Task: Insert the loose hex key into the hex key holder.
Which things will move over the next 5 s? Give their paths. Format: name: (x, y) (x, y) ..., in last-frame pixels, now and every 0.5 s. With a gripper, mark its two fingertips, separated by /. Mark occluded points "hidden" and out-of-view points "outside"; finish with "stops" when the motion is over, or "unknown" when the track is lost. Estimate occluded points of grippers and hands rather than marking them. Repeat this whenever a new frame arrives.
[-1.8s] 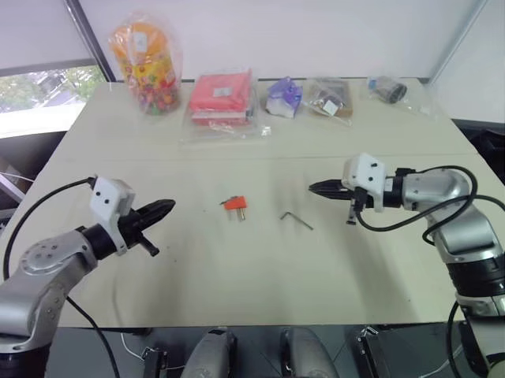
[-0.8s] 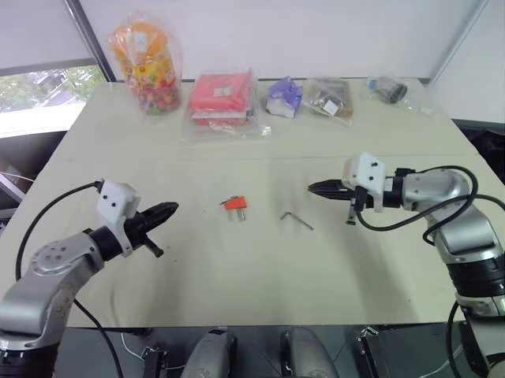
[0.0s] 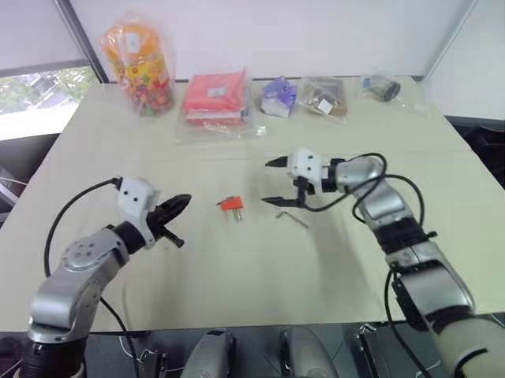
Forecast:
orange hex key holder with keys: (231, 206) (230, 206) (229, 206) (226, 207) (223, 208) (225, 199) (226, 159) (222, 153) (232, 151) (223, 152) (218, 154)
left gripper: (189, 195)/(191, 197) (188, 206)/(190, 209) (186, 212)/(188, 215) (185, 213)/(187, 215) (184, 214)/(185, 216) (183, 210)/(185, 213) (193, 176)/(195, 178) (219, 158)/(223, 161) (200, 154)/(219, 177) (205, 141)/(226, 159) (216, 138)/(234, 155)
right gripper: (264, 165)/(260, 199) (249, 176)/(247, 208) (239, 181)/(238, 213) (234, 184)/(231, 215) (231, 192)/(228, 215) (231, 190)/(230, 203) (234, 148)/(234, 164) (232, 140)/(233, 158) (241, 139)/(242, 158) (233, 139)/(235, 158) (228, 141)/(230, 161)

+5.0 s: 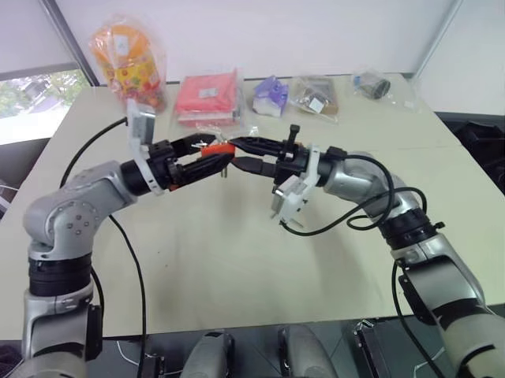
orange hex key holder with keys: (218, 154) (217, 154) (217, 154) (214, 160) (213, 166) (212, 169) (212, 168) (215, 156) (218, 143) (220, 136) (221, 136)
L-shaped metal hex key: (287, 218) (288, 218) (288, 217) (289, 218) (291, 218) (293, 219) (289, 206) (266, 159) (243, 112) (227, 87) (226, 92)
left gripper: (216, 138)/(234, 155) (221, 141)/(234, 153) (225, 145)/(234, 151) (225, 154)/(230, 157) (224, 161)/(229, 164) (223, 163)/(228, 166) (223, 162)/(228, 164) (226, 149)/(231, 152) (229, 136)/(234, 139) (232, 128)/(236, 132) (232, 128)/(237, 132)
right gripper: (228, 141)/(230, 161) (231, 136)/(232, 165) (234, 130)/(234, 169) (266, 162)/(259, 196) (293, 194)/(279, 221) (291, 206)/(281, 220) (280, 198)/(277, 200) (260, 146)/(257, 149) (241, 95)/(236, 98) (226, 67)/(222, 70) (224, 71)/(220, 75)

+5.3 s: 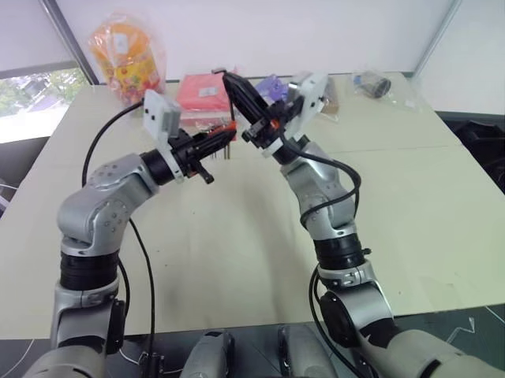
orange hex key holder with keys: (221, 136) (223, 136) (223, 136) (223, 136) (223, 137) (224, 138) (224, 137) (223, 134) (226, 131) (244, 146) (287, 191)
L-shaped metal hex key: (229, 94) (229, 96) (229, 97) (230, 97) (230, 98) (230, 102) (232, 106) (233, 112) (236, 129) (254, 147) (294, 195)
left gripper: (232, 128)/(237, 132) (234, 128)/(238, 132) (234, 128)/(238, 132) (234, 128)/(238, 132) (234, 128)/(239, 132) (235, 129)/(240, 132) (235, 128)/(240, 130) (234, 124)/(239, 126) (236, 121)/(241, 123) (254, 137)/(258, 139) (294, 184)/(297, 187)
right gripper: (226, 72)/(223, 76) (226, 75)/(223, 79) (227, 76)/(223, 80) (228, 75)/(224, 79) (229, 75)/(225, 79) (228, 79)/(224, 83) (230, 83)/(226, 87) (232, 89)/(228, 93) (263, 103)/(244, 115) (316, 137)/(289, 162) (332, 172)/(311, 209)

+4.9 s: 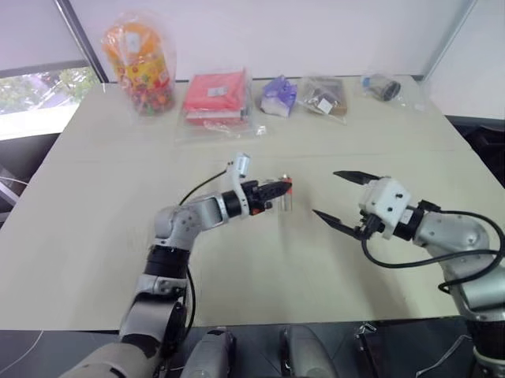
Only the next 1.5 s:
orange hex key holder with keys: (282, 190) (285, 196) (282, 202) (279, 209)
L-shaped metal hex key: (289, 192) (292, 199) (289, 204) (286, 209)
left gripper: (289, 182)/(293, 184) (280, 177)/(290, 184) (264, 169)/(280, 182) (248, 160)/(271, 179)
right gripper: (332, 172)/(312, 209) (329, 169)/(308, 206) (325, 165)/(304, 202) (320, 161)/(301, 198)

